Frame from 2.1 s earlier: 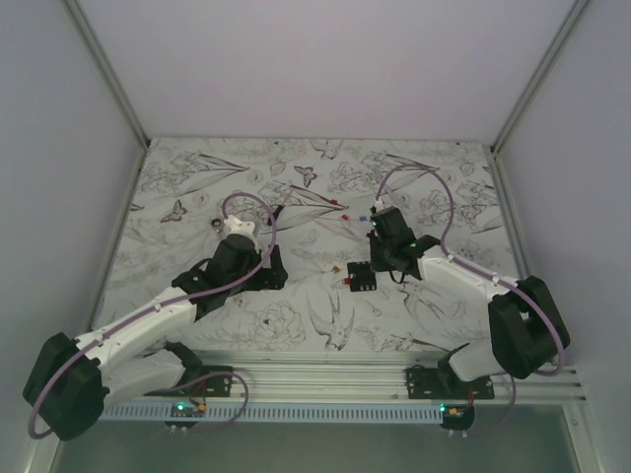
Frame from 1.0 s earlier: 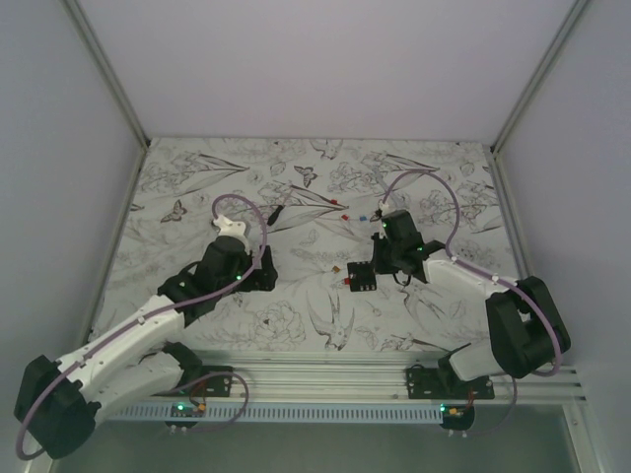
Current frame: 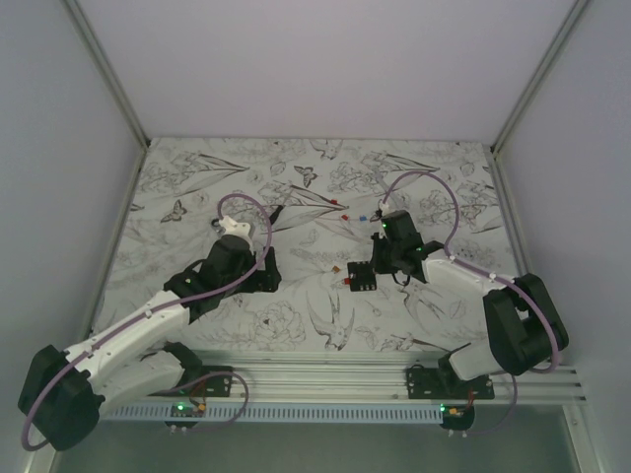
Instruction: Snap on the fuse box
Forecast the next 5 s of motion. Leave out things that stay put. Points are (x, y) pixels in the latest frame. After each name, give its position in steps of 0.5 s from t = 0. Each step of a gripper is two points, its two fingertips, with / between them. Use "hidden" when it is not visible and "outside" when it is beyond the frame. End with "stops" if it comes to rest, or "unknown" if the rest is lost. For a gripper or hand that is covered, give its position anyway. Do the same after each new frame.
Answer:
left gripper: (277, 289)/(273, 248) (277, 289)/(273, 248) (277, 289)/(273, 247) (278, 288)/(273, 246) (278, 288)/(273, 246) (278, 288)/(273, 246) (278, 288)/(273, 246) (279, 288)/(273, 246) (279, 288)/(273, 246) (280, 288)/(274, 247) (288, 289)/(286, 248)
right gripper: (372, 268)/(376, 270) (373, 268)/(377, 270) (372, 267)/(376, 269) (371, 270)/(375, 272) (368, 268)/(374, 269) (368, 267)/(374, 268) (368, 268)/(374, 268) (367, 266)/(373, 266) (364, 259)/(370, 259) (364, 256)/(370, 256) (369, 266)/(376, 265)

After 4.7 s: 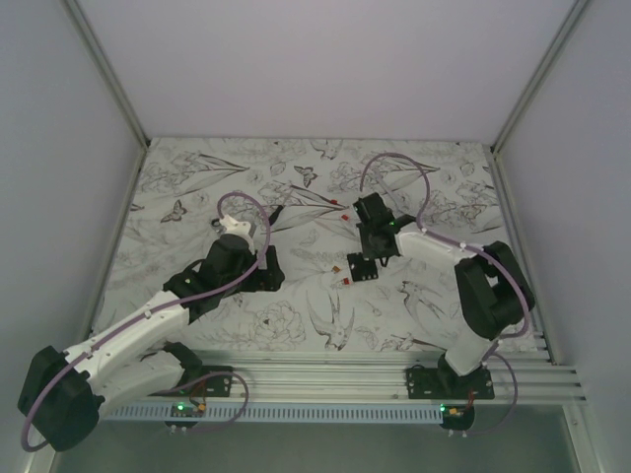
black fuse box: (363, 266) (370, 283) stops
left gripper: (280, 289)/(274, 247) (295, 289)/(296, 249) (308, 284)/(312, 256) (322, 279)/(328, 262) (333, 275)/(341, 267) (334, 273)/(338, 269) (335, 254)/(339, 251) (338, 248)/(342, 244) (341, 252)/(345, 248) (342, 253)/(346, 249) (339, 258)/(341, 253)
right gripper: (366, 257)/(372, 257) (373, 273)/(380, 272) (381, 270)/(394, 271) (390, 266)/(407, 271) (397, 263)/(418, 270) (395, 263)/(417, 270) (375, 262)/(399, 278) (343, 261)/(361, 281) (338, 254)/(349, 270) (342, 252)/(347, 262) (339, 256)/(343, 261)

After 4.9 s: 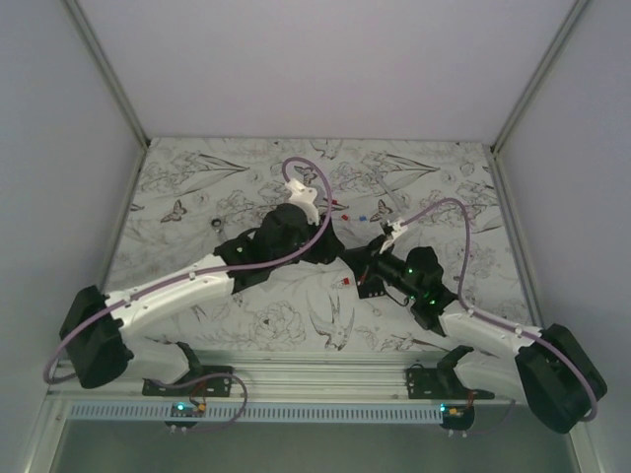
black fuse box: (370, 283) (370, 283) (370, 283) (370, 283) (370, 283) (370, 283) (370, 283) (370, 283) (367, 283) (348, 286) (336, 288)
orange blade fuse: hidden (332, 265) (333, 275) (335, 280) (336, 282) (336, 280) hidden hidden hidden hidden hidden
red blade fuse: (346, 281) (346, 281) hidden hidden hidden hidden (346, 281) (346, 281) (344, 281) (330, 281) (321, 282)
yellow blade fuse: hidden hidden hidden hidden hidden hidden (379, 272) (379, 272) (376, 273) (360, 278) (349, 282)
left gripper: (340, 256)/(343, 252) (330, 268)/(328, 258) (331, 280)/(330, 272) (335, 283)/(334, 277) (336, 284)/(336, 280) (336, 281)/(335, 277) (320, 271)/(321, 267) (307, 267)/(310, 263) (307, 271)/(310, 267) (312, 271)/(315, 268) (322, 270)/(326, 267)
right gripper: (340, 255)/(344, 260) (334, 264)/(334, 269) (334, 276)/(332, 281) (335, 282)/(333, 288) (335, 285)/(333, 292) (336, 276)/(333, 290) (361, 265)/(365, 280) (384, 269)/(393, 280) (379, 279)/(385, 287) (363, 282)/(364, 292) (361, 278)/(362, 289)

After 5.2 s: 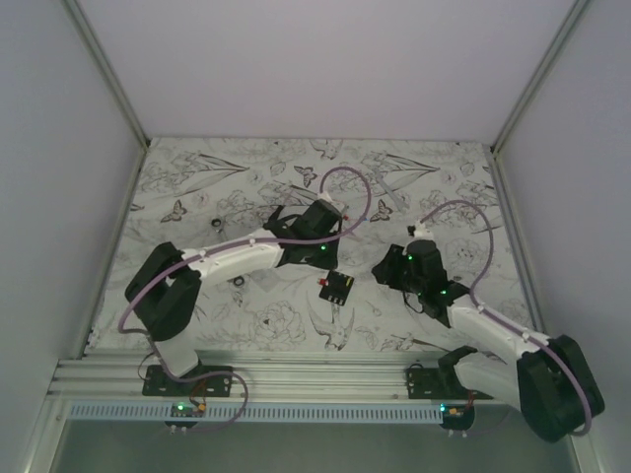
left gripper: (333, 268)/(337, 266) (340, 276)/(344, 275) (341, 278)/(345, 277) (341, 279)/(345, 280) stops
right gripper: (373, 270)/(380, 282) (384, 280)/(402, 286) (399, 279)/(417, 290) stops

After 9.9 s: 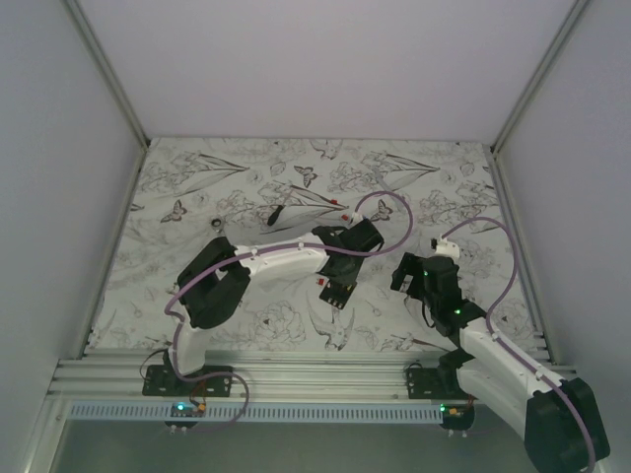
black fuse box: (338, 292) (339, 291) (340, 290) (341, 289) (342, 288) (341, 286) (341, 280) stops
orange blade fuse: (345, 287) (346, 286) (347, 284) (348, 283) (348, 281) (347, 277) (344, 271) (343, 267) hidden hidden hidden
yellow blade fuse: (350, 288) (351, 287) (352, 285) (353, 284) (354, 282) (352, 278) (349, 270) (348, 266) hidden hidden hidden
left gripper: (341, 283)/(347, 285) (342, 282)/(348, 284) (338, 282)/(344, 283) (326, 281)/(334, 282) (315, 281)/(323, 281) (308, 280)/(317, 281) (311, 280)/(319, 279) (316, 284)/(323, 282) (320, 293)/(327, 293) (323, 307)/(330, 308) (324, 300)/(330, 301)
right gripper: (391, 288)/(411, 297) (391, 288)/(411, 297) (385, 290)/(405, 299) (373, 294)/(390, 304) (360, 299)/(375, 310) (352, 296)/(363, 308) (354, 280)/(363, 292) (360, 269)/(371, 281) (365, 270)/(376, 283) stops

